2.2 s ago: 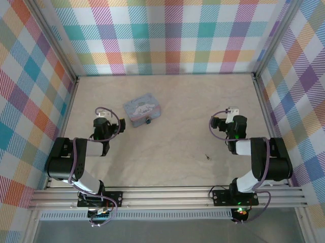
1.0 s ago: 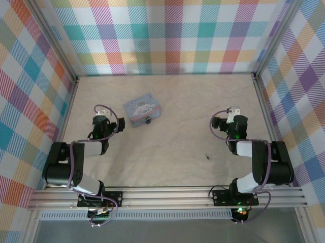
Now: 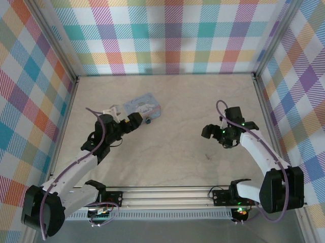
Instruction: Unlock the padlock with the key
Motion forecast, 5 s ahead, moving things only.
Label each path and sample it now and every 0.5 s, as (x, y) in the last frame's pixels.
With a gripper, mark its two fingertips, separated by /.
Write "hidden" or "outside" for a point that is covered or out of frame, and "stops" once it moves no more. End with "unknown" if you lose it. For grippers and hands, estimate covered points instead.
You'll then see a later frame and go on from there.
small metal key: (208, 157) (208, 157) (208, 157) (208, 157) (208, 157) (207, 155) (204, 146) (197, 129) (190, 118) (183, 117) (183, 117)
robot's left gripper: (129, 122)/(141, 116) (139, 121)/(151, 117) (139, 120)/(151, 115) (139, 120)/(151, 115) (140, 119)/(152, 114) (140, 118)/(152, 113) (141, 117)/(153, 111) (151, 114)/(160, 108) (166, 112)/(175, 108) (176, 114)/(183, 111) (180, 113)/(184, 112)
robot's right gripper: (204, 135)/(218, 141) (207, 153)/(216, 157) (208, 157)/(213, 159) (207, 158)/(211, 160) (208, 158)/(209, 159) (208, 156)/(208, 156) (205, 148)/(205, 148) (199, 129)/(199, 129) (191, 120)/(191, 120) (185, 120)/(185, 120) (184, 119)/(184, 119)

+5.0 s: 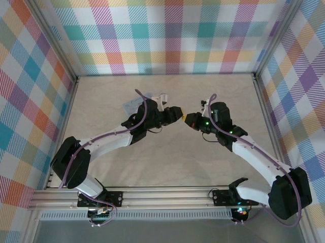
small metal key: (183, 117) (182, 117) (181, 116) (174, 112) (167, 111) (172, 110) (173, 110) (173, 110) (173, 110) (173, 110) (179, 114)
robot's left gripper: (180, 113)/(184, 112) (181, 113)/(181, 113) (180, 113)/(180, 113) (172, 108)/(173, 108) (166, 107)/(166, 107) (172, 105)/(172, 105) (174, 107)/(174, 107) (175, 107)/(175, 107) (175, 107)/(175, 107) (175, 106)/(175, 106) (169, 103)/(175, 104)
robot's right gripper: (184, 119)/(184, 119) (183, 118)/(183, 118) (182, 118)/(183, 118) (181, 116)/(185, 117) (185, 112)/(190, 112) (179, 114)/(180, 113) (175, 113)/(176, 112) (174, 113)/(175, 112) (174, 112)/(175, 112) (174, 112)/(175, 112) (177, 115)/(177, 115)

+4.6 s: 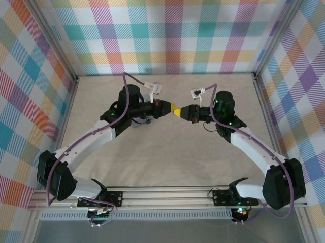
small metal key: (173, 110) (180, 115) (187, 120) (190, 122) (196, 123) (203, 123) (208, 124) (210, 126) (202, 125) (191, 123) (180, 121)
light blue cartoon tin box: (142, 110) (142, 110) (142, 110) (142, 110) (145, 112) (149, 115) (155, 119) (165, 124) stops
small blue padlock: (148, 120) (148, 120) (148, 120) (148, 120) (149, 123) (150, 127) (154, 131) (160, 135) stops
robot's left gripper: (174, 106)/(175, 106) (165, 103)/(173, 104) (147, 101)/(161, 99) (149, 98)/(163, 97) (150, 101)/(163, 102) (154, 105)/(167, 106) (166, 117)/(179, 120) (178, 124)/(191, 128) (167, 116)/(182, 120) (143, 124)/(157, 124) (144, 130)/(156, 131)
robot's right gripper: (175, 112)/(175, 112) (178, 116)/(178, 116) (188, 122)/(188, 122) (192, 125)/(192, 125) (194, 126)/(194, 126) (201, 127)/(201, 127) (212, 126)/(212, 126) (212, 127)/(212, 127) (209, 128)/(209, 128) (198, 127)/(198, 127) (180, 123)/(180, 123)

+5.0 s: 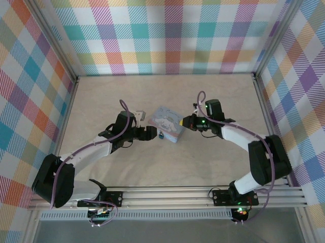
small metal key: (180, 121) (176, 120) (173, 119) (173, 119) (173, 119) (173, 119) (173, 119) (175, 121) (178, 123) (181, 126) (179, 132)
robot's left gripper: (144, 130)/(155, 131) (148, 132)/(159, 133) (151, 134)/(160, 135) (154, 136)/(162, 137) (160, 136)/(166, 138) (162, 136)/(167, 138) (162, 137)/(167, 138) (163, 137)/(167, 137) (163, 137)/(167, 137) (166, 136)/(169, 136) (169, 134)/(173, 133)
robot's right gripper: (180, 124)/(180, 124) (173, 121)/(173, 121) (173, 122)/(173, 122) (173, 122)/(173, 122) (173, 122)/(173, 122) (173, 122)/(173, 122) (173, 122)/(173, 122) (173, 121)/(173, 121) (174, 121)/(174, 121) (181, 125)/(181, 125) (181, 139)/(181, 139)

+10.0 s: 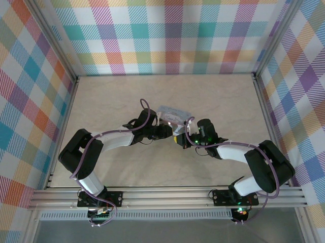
robot's left gripper: (169, 134)/(173, 133) (169, 133)/(173, 132) (170, 132)/(173, 131) (170, 131)/(173, 130) (170, 131)/(174, 130) (170, 132)/(174, 131) (170, 132)/(174, 131) (171, 132)/(174, 131) (171, 132)/(174, 130) (168, 130)/(175, 127) (159, 136)/(165, 130)
robot's right gripper: (175, 138)/(175, 138) (174, 139)/(174, 139) (174, 137)/(174, 137) (174, 136)/(175, 136) (175, 133)/(175, 133) (177, 134)/(180, 133) (175, 137)/(178, 136) (173, 134)/(175, 133) (174, 133)/(174, 133) (175, 135)/(175, 135) (175, 136)/(175, 136)

